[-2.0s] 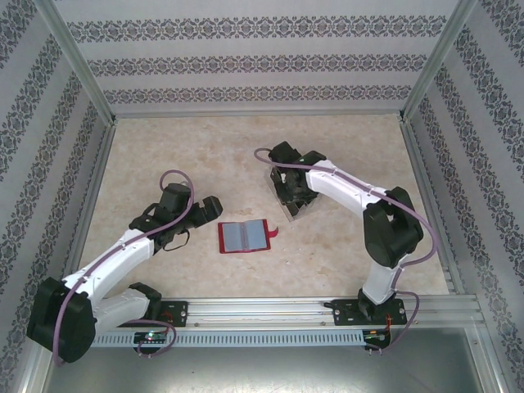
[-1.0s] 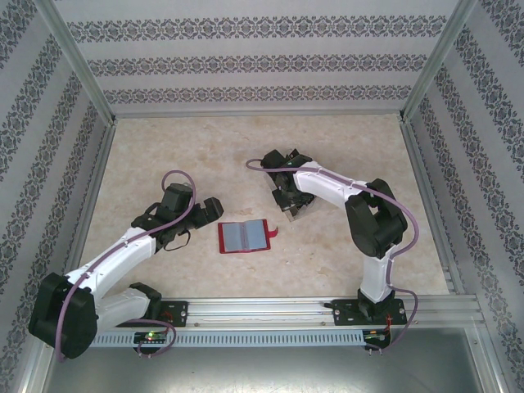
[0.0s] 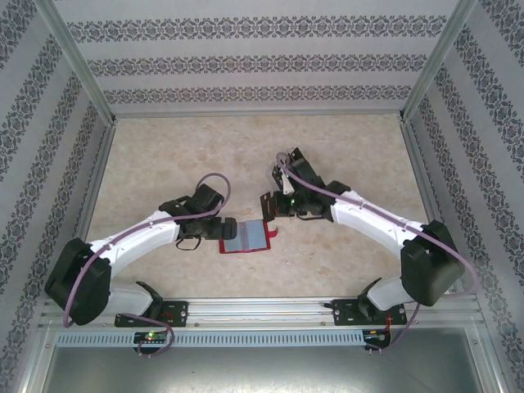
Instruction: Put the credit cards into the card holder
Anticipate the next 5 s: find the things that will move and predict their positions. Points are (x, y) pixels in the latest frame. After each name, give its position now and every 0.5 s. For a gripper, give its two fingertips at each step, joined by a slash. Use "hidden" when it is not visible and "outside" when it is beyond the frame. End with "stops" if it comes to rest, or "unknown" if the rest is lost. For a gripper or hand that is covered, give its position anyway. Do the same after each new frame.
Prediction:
black credit card: (268, 207) (258, 216) (249, 224) (247, 229) (247, 233) (247, 233) (247, 233) (246, 235) (247, 234) stops
robot's left gripper: (202, 231)/(231, 231) (200, 235)/(229, 240) (196, 237)/(224, 242) stops
robot's right gripper: (271, 208)/(271, 208) (263, 223)/(263, 223) (254, 226)/(254, 226) (251, 231)/(251, 231) (252, 234)/(252, 234) (252, 234)/(252, 234) (252, 234)/(252, 234) (250, 236)/(250, 236) (251, 235)/(252, 236) stops

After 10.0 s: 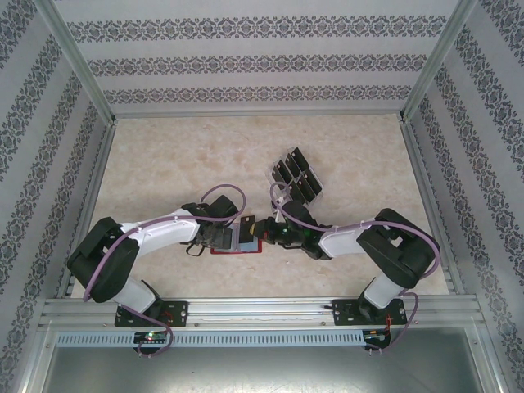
black credit card: (247, 229) (242, 233) (241, 235) (240, 236) stops
robot's right gripper: (252, 230)/(252, 230) (247, 234)/(247, 234) (246, 235)/(246, 235) (243, 237)/(243, 237) (245, 236)/(245, 237) (244, 236)/(244, 236) stops

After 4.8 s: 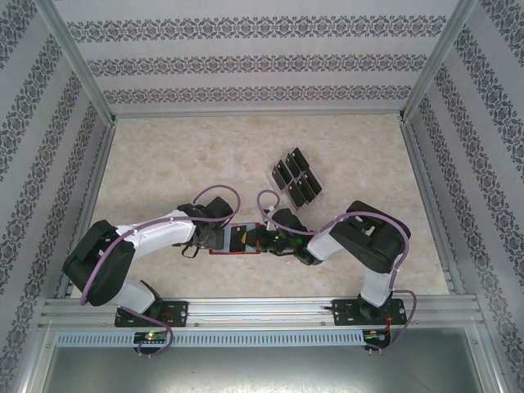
black credit card: (238, 238) (236, 237) (234, 237) (234, 237) (235, 237) (235, 237) (235, 237) (234, 237) (231, 238) (225, 239) (224, 240)
robot's left gripper: (184, 239)/(213, 241) (184, 239)/(213, 242) (184, 239)/(213, 242) (184, 239)/(213, 242) (184, 239)/(213, 241) (204, 223)/(234, 223) (218, 230)/(246, 233) (217, 230)/(246, 233) (209, 230)/(237, 234) (202, 231)/(231, 236) (198, 231)/(227, 235)
robot's right gripper: (243, 240)/(243, 240) (242, 240)/(242, 240) (239, 238)/(239, 238) (236, 236)/(240, 239) (240, 238)/(249, 242) (252, 241)/(253, 241) stops

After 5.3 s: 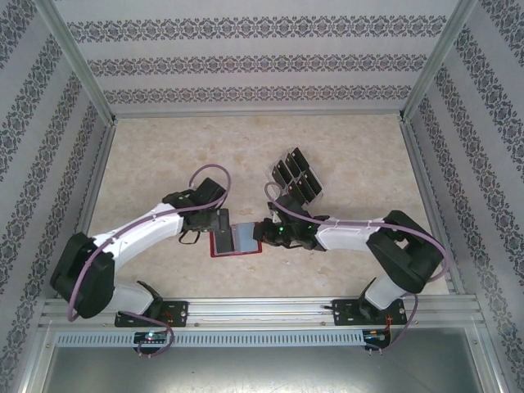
robot's left gripper: (191, 223)/(221, 222) (187, 244)/(215, 240) (191, 240)/(219, 236) (204, 241)/(233, 240) (206, 244)/(234, 244) (205, 244)/(234, 244) (202, 244)/(231, 244) (203, 242)/(232, 241) (192, 233)/(220, 228) (186, 243)/(215, 239) (187, 242)/(215, 239)

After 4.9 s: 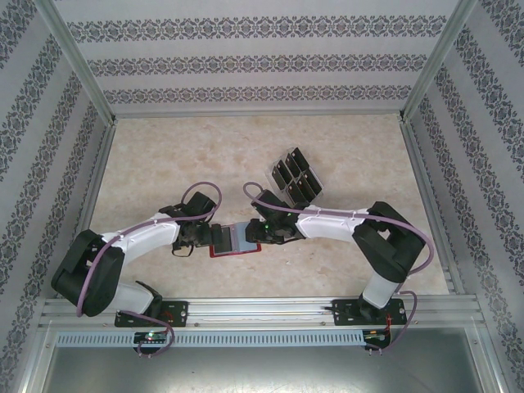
red card holder: (234, 239) (234, 239) (234, 239) (228, 239) (219, 239) (211, 239) (210, 239) (210, 239) (213, 239) (229, 234) (246, 228)
black credit card: (222, 240) (222, 240) (222, 240) (215, 239) (207, 238) (199, 237) (197, 237) (197, 237) (201, 236) (217, 232) (235, 226)
robot's left gripper: (187, 242)/(215, 239) (187, 243)/(215, 239) (187, 243)/(215, 239) (182, 239)/(211, 233) (173, 234)/(200, 222) (163, 232)/(190, 217) (154, 229)/(180, 211) (162, 236)/(190, 223) (167, 237)/(195, 226) (171, 239)/(199, 228) (186, 231)/(214, 224)
robot's right gripper: (249, 238)/(256, 238) (243, 239)/(251, 239) (233, 239)/(243, 239) (227, 238)/(236, 238) (217, 238)/(226, 238) (194, 236)/(204, 236) (186, 222)/(196, 222) (217, 231)/(230, 231) (226, 241)/(238, 242) (246, 235)/(258, 236) (265, 219)/(277, 221)

